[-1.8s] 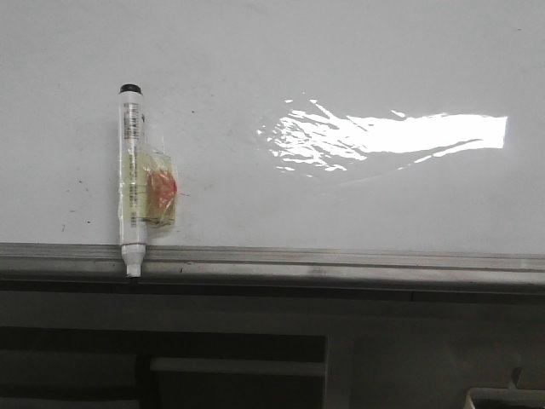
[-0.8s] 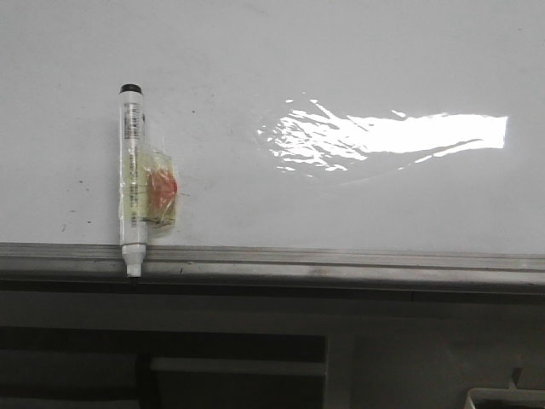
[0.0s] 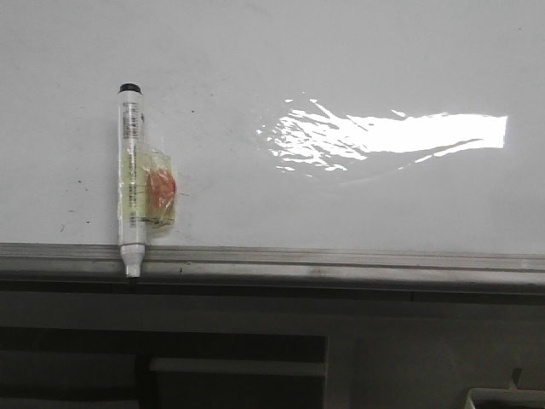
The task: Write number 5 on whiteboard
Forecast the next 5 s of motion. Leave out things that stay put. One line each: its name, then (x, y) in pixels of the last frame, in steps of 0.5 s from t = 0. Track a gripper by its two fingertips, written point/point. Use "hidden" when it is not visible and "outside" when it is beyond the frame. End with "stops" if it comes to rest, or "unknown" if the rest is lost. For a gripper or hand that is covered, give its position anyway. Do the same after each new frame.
white marker with taped red magnet: (139, 183) (139, 183) (139, 183) (139, 183) (139, 183) (139, 183) (139, 183) (139, 184) (149, 163) (179, 132) (253, 118)
left gripper: outside outside outside outside (91, 164)/(40, 184) (109, 194)/(57, 218) (126, 231)/(73, 253) (136, 241)/(92, 261) (151, 223)/(122, 233) (158, 206)/(142, 205) (205, 210)/(193, 203)

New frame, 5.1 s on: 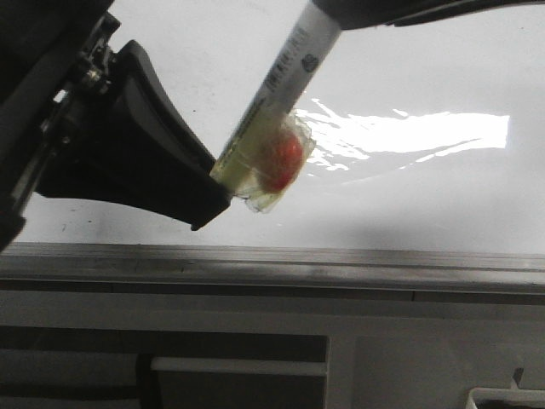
white marker with taped red magnet: (270, 116) (272, 103) (272, 103) (267, 114) (296, 65) (325, 17) (330, 4) (329, 1) (338, 4) (341, 26) (334, 38)
left gripper: (217, 211)/(205, 204) (225, 197)/(214, 191) (225, 197)/(214, 191) (220, 207)/(207, 199) outside outside outside outside outside outside outside
right gripper: (330, 14)/(375, 9) (307, 36)/(341, 36) (224, 122)/(285, 98) (248, 119)/(285, 102) (284, 67)/(316, 56) (320, 15)/(347, 9) outside outside (327, 6)/(353, 5) (325, 38)/(353, 31) (320, 51)/(348, 43)

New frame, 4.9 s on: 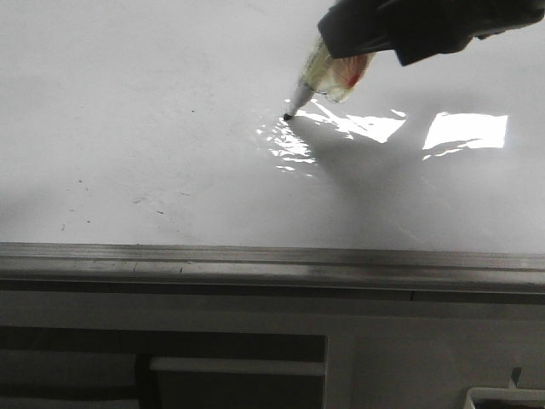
white marker with taped red magnet: (340, 28) (311, 75) (373, 72) (364, 104) (349, 87) (334, 71) (324, 59) (324, 57) (317, 61) (345, 51) (378, 40)
right gripper: (325, 41)/(353, 33) (297, 91)/(328, 83) (360, 80)/(389, 71) (347, 118)/(377, 109) (335, 98)/(364, 90) (323, 78)/(351, 71) (316, 66)/(343, 59) (315, 66)/(342, 59) (306, 72)/(335, 65) (332, 60)/(360, 53) (365, 47)/(392, 40)

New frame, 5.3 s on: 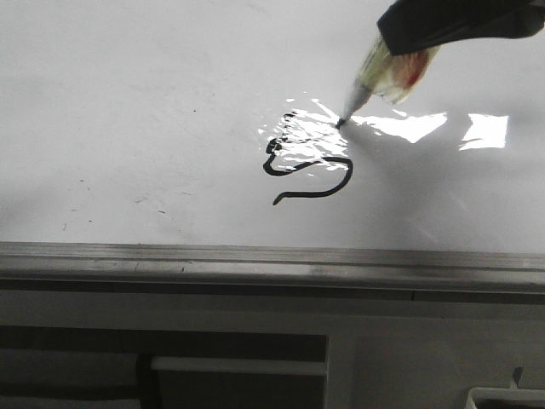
white marker with taped red magnet: (399, 34) (342, 6) (253, 18) (225, 26) (221, 28) (217, 30) (210, 33) (209, 40) (207, 46) (188, 36) (189, 10)
left gripper: outside (26, 47)/(13, 21) (115, 114)/(115, 60) (202, 120)/(171, 70) (211, 104)/(175, 60) (216, 111)/(176, 68) (227, 156)/(175, 104) (224, 167)/(173, 117) (218, 168)/(170, 124) (227, 141)/(168, 121) (236, 111)/(179, 98)
right gripper: (385, 38)/(411, 32) (330, 6)/(363, 5) (236, 23)/(272, 15) (202, 31)/(240, 21) (197, 34)/(236, 23) (192, 35)/(232, 24) (178, 36)/(225, 24) (177, 37)/(223, 26) (178, 43)/(223, 32) (180, 73)/(236, 57) (268, 36)/(311, 21)

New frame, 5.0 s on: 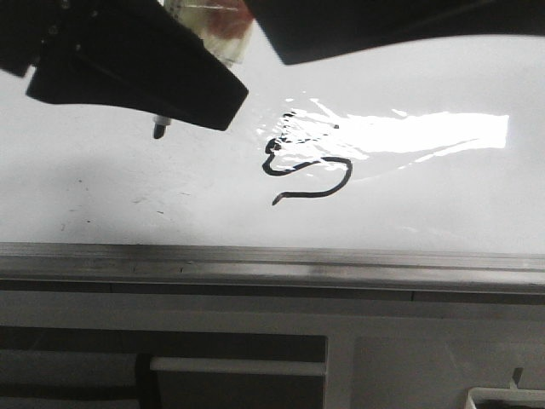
white marker with taped red magnet: (189, 10) (154, 24) (129, 43) (147, 81) (166, 119) (169, 126) (168, 126) (169, 127) (171, 129) (177, 133) (176, 134)
left gripper: (236, 111)/(179, 98) (199, 110)/(159, 107) (172, 116)/(147, 122) (190, 153)/(164, 159) (208, 190)/(182, 195) (211, 197)/(186, 203) (211, 197)/(186, 203) (212, 197)/(188, 203) (215, 199)/(190, 205) (219, 204)/(195, 209) (219, 203)/(195, 210)

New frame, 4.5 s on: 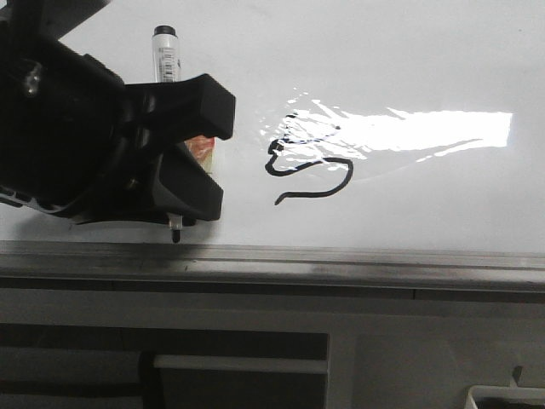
white marker with taped red magnet: (177, 134) (176, 134) (179, 140) (187, 151) (189, 159) (190, 163) (190, 163) (190, 163) (191, 163) stops
left gripper: (220, 204)/(195, 210) (219, 203)/(195, 210) (222, 202)/(195, 210) (228, 200)/(196, 210) (252, 189)/(185, 210) (169, 95)/(96, 105) (73, 7)/(13, 0) outside outside outside outside

